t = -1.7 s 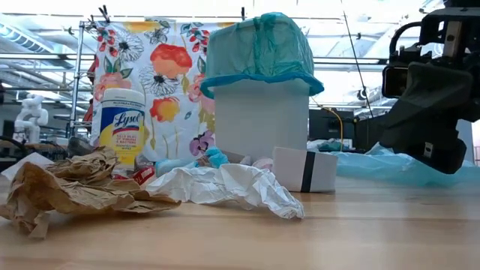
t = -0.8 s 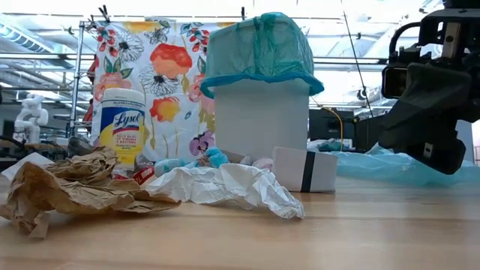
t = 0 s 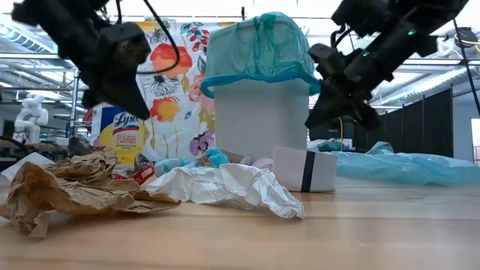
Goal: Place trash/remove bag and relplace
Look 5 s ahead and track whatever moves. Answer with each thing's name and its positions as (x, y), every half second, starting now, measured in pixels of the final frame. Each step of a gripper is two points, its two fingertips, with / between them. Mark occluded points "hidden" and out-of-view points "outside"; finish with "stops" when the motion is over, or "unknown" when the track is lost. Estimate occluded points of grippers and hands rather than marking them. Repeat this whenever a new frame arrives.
white bin with blue liner: (261, 92) (254, 93) (244, 96) stops
pink crumpled wad: (263, 166) (263, 166) (263, 166) (263, 166) (263, 166) (263, 166) (257, 164) (255, 165) stops
robot's left gripper: (148, 117)/(148, 117) (157, 128)/(157, 128) (159, 129)/(159, 129) (160, 130)/(160, 130) (160, 130)/(160, 130) (159, 129)/(159, 129) stops
robot's right gripper: (306, 125)/(306, 125) (299, 123)/(299, 123) (280, 124)/(280, 124) (315, 118)/(315, 118) (295, 108)/(295, 110) (271, 137)/(276, 145) (264, 169)/(271, 171) (271, 172)/(272, 173) (266, 132)/(267, 133) (254, 146)/(261, 150) (251, 167)/(257, 168)

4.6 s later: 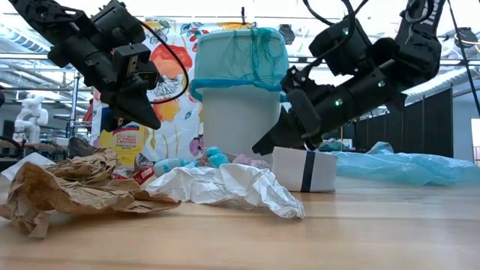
pink crumpled wad: (256, 166) (252, 167) (280, 121) (305, 61) (282, 10) hidden hidden hidden hidden hidden hidden
robot's right gripper: (254, 149)/(260, 152) (249, 172)/(255, 173) (266, 165)/(266, 165) (315, 60)/(315, 60) outside (252, 22)/(260, 27) (302, 4)/(309, 13) (328, 60)/(336, 71) (276, 98)/(283, 107) (249, 128)/(258, 133) (219, 155)/(230, 157)

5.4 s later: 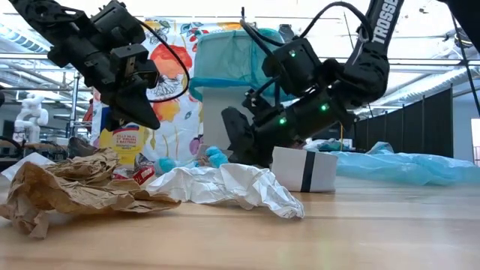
white bin with blue liner: (241, 97) (241, 97) (241, 97) (241, 97) (241, 97) (241, 97) (241, 97) (243, 98) (246, 99) (249, 101) (251, 101)
pink and blue crumpled wad: hidden (262, 154) (311, 59) hidden hidden hidden hidden hidden hidden hidden hidden
white and blue crumpled wad: (191, 166) (191, 166) (191, 166) (191, 166) (191, 166) (191, 166) (191, 166) (191, 166) (191, 166) (190, 166) (180, 152)
robot's left gripper: (157, 128)/(157, 126) (157, 127)/(157, 126) (157, 128)/(157, 126) (158, 126)/(158, 125) (160, 125)/(161, 123) (160, 125)/(160, 124) (174, 108)/(175, 102) (178, 115)/(182, 104) (193, 140)/(199, 137) (200, 174)/(210, 174) (197, 160)/(197, 160)
robot's right gripper: (224, 180)/(228, 182) (259, 147)/(259, 147) (310, 56)/(310, 56) outside (247, 26)/(250, 29) outside (338, 25)/(344, 35) (336, 92)/(342, 104) (332, 98)/(337, 109) stops

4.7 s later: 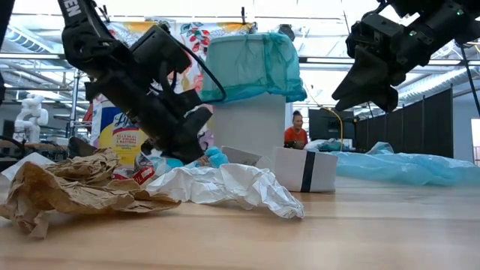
white and blue crumpled wad: (189, 166) (175, 143) (188, 55) (211, 19) hidden hidden hidden hidden hidden hidden hidden
robot's left gripper: (203, 174)/(205, 174) (185, 137)/(185, 136) (186, 57)/(187, 57) outside (241, 31)/(242, 30) (237, 37)/(245, 30) (210, 23)/(217, 15) (183, 38)/(190, 26) (157, 59)/(163, 48) (140, 112)/(139, 109) (159, 151)/(156, 151)
robot's right gripper: (333, 99)/(336, 109) (331, 101)/(334, 109) (327, 109)/(328, 117) (315, 109)/(316, 118) (314, 107)/(316, 117) (315, 108)/(316, 118) (319, 113)/(320, 122) (318, 112)/(320, 122) (317, 111)/(319, 121) stops

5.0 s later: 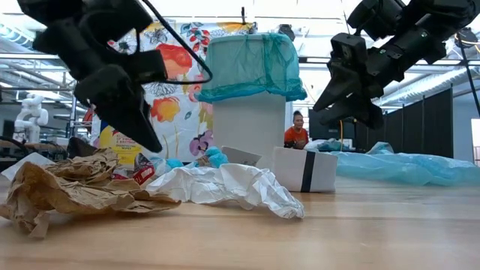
light blue crumpled wad: (167, 166) (169, 169) (167, 133) hidden hidden hidden hidden hidden hidden hidden hidden
white cardboard with black stripe: (305, 170) (305, 170) (305, 170) (305, 170) (305, 170) (305, 170) (305, 170) (305, 170) (305, 170) (305, 170) (305, 150)
robot's left gripper: (159, 151)/(156, 151) (162, 184)/(161, 184) (164, 131)/(164, 131) (199, 37)/(199, 37) (236, 27)/(236, 27) (243, 39)/(247, 36) (222, 10)/(225, 3) (184, 39)/(186, 32) (145, 102)/(147, 96) (129, 131)/(130, 125) (129, 132)/(130, 126)
robot's right gripper: (314, 110)/(320, 123) (314, 110)/(321, 123) (313, 110)/(320, 123) (312, 110)/(319, 122) (312, 110)/(319, 122) (313, 111)/(318, 122) (313, 109)/(319, 121) (318, 78)/(322, 94) (324, 68)/(321, 84) (314, 118)/(307, 131) (306, 180)/(305, 182)

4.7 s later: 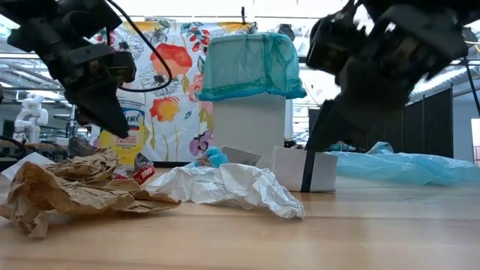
white cardboard with black stripe: (305, 170) (305, 136) (313, 45) (285, 6) hidden hidden hidden hidden hidden hidden hidden
grey crumpled scrap: (80, 152) (80, 152) (80, 152) (80, 152) (80, 152) (80, 152) (80, 152) (80, 152) (80, 152) (65, 152) (121, 115)
robot's left gripper: (124, 137)/(125, 131) (129, 132)/(130, 125) (129, 132)/(130, 125) (134, 127)/(135, 120) (145, 118)/(146, 110) (144, 118)/(145, 110) (132, 117)/(134, 108) (105, 124)/(110, 117) (90, 151)/(95, 146) (71, 174)/(72, 174) (131, 109)/(131, 109)
robot's right gripper: (313, 147)/(307, 156) (303, 165)/(303, 166) (324, 40)/(324, 40) outside (250, 25)/(251, 26) (263, 10)/(270, 21) (313, 10)/(316, 23) (327, 70)/(333, 80) (327, 78)/(333, 92) (328, 79)/(335, 93) (333, 92)/(338, 102)

